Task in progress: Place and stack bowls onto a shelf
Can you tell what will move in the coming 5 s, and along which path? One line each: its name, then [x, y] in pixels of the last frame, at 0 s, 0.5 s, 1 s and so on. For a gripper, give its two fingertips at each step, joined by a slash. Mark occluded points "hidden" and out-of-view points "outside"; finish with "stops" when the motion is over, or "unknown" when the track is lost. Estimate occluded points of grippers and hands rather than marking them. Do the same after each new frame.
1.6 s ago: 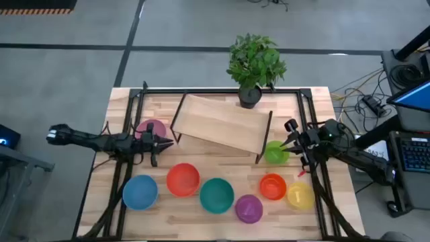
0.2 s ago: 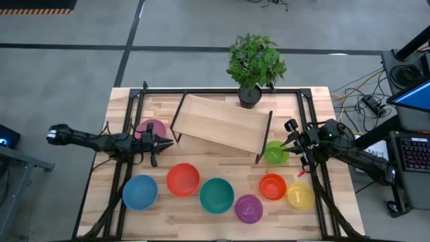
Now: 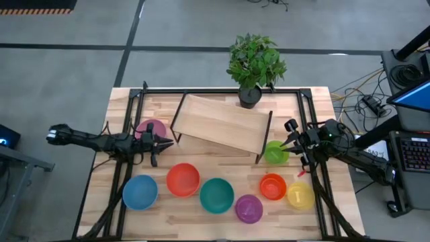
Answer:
robot's left gripper: [173, 141]/[173, 143] [173, 141]/[173, 143] [173, 141]/[173, 143] [165, 131]/[164, 132] [163, 129]/[162, 130] [162, 128]/[162, 129] [160, 123]/[160, 125] [155, 120]/[155, 122] [157, 121]/[157, 123] [160, 122]/[160, 124] [161, 123]/[161, 125]
robot's right gripper: [279, 149]/[278, 147] [279, 149]/[278, 147] [279, 149]/[278, 147] [283, 148]/[281, 146] [291, 141]/[289, 139] [292, 135]/[290, 133] [272, 143]/[270, 141] [269, 164]/[268, 162] [281, 177]/[282, 175] [273, 175]/[273, 172] [276, 172]/[276, 169]

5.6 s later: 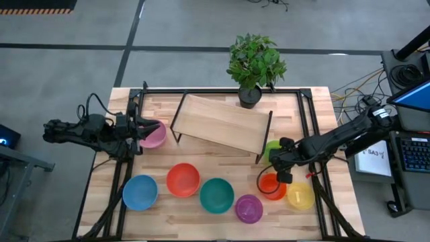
green translucent bowl: [276, 152] [276, 152] [277, 152] [277, 161] [260, 164] [239, 143] [242, 126] stops
robot's right gripper: [276, 167]/[276, 161] [275, 166]/[276, 160] [275, 164]/[275, 164] [282, 166]/[282, 166] [261, 184]/[261, 183] [239, 148]/[239, 148] [241, 139]/[241, 139] [242, 141]/[242, 136] [244, 147]/[244, 141] [254, 153]/[254, 148] [260, 163]/[259, 159]

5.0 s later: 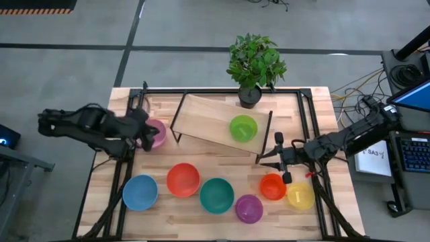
large coral red bowl: [183, 179] [183, 179] [183, 179] [183, 179] [183, 180] [183, 180] [178, 182] [182, 170] [192, 140] [195, 126] [198, 116]
robot's left gripper: [159, 130]/[160, 131] [156, 160]/[157, 161] [173, 183]/[174, 188] [179, 195]/[179, 205] [179, 192]/[180, 200] [181, 194]/[181, 198] [178, 200]/[178, 200] [182, 193]/[182, 193] [192, 161]/[192, 161] [200, 130]/[200, 130] [199, 126]/[199, 126]

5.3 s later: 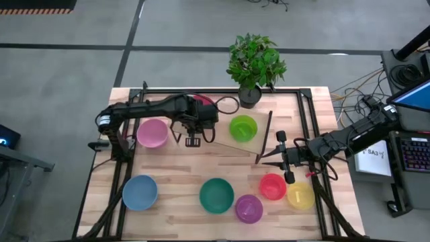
robot's left gripper: [198, 128]/[198, 128] [199, 126]/[199, 129] [198, 121]/[197, 128] [200, 132]/[201, 139] [194, 152]/[193, 160] [184, 146]/[183, 154] stops
robot's right gripper: [262, 163]/[261, 158] [262, 163]/[261, 158] [261, 160]/[261, 155] [261, 157]/[260, 152] [252, 167]/[252, 163] [252, 180]/[254, 177] [261, 195]/[265, 192] [262, 199]/[268, 195] [259, 193]/[264, 191] [259, 192]/[265, 189] [261, 187]/[267, 185]

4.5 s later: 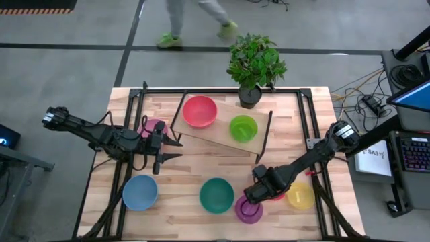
small red translucent bowl: [273, 187] [276, 186] [279, 185] hidden hidden [238, 151] [246, 121] [246, 120] [246, 120] [243, 124] [242, 126]
robot's right gripper: [259, 192]/[265, 189] [261, 187]/[267, 185] [265, 185]/[267, 184] [270, 185]/[270, 185] [253, 200]/[253, 200] [235, 163]/[235, 163] [244, 136]/[244, 136] [244, 134]/[244, 134] [244, 135]/[244, 135] [241, 134]/[242, 131] [240, 134]/[241, 130]

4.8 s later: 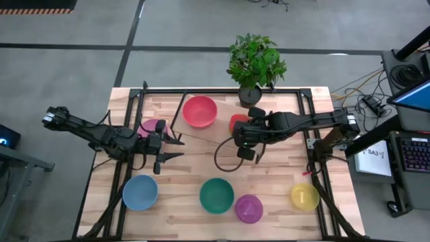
robot's left gripper: [185, 145]/[184, 153] [185, 144]/[184, 152] [184, 144]/[184, 152] [184, 144]/[184, 153] [184, 145]/[184, 153] [182, 146]/[182, 154] [164, 143]/[167, 148] [154, 142]/[157, 148] [157, 143]/[159, 149] [157, 143]/[160, 149] [159, 146]/[160, 148]
robot's right gripper: [241, 134]/[242, 130] [231, 131]/[232, 129] [230, 124]/[230, 124] [231, 128]/[231, 128] [229, 127]/[229, 127] [233, 142]/[233, 142] [238, 159]/[238, 159] [241, 165]/[241, 165] [245, 174]/[245, 174] [247, 173]/[247, 173] [249, 173]/[249, 173]

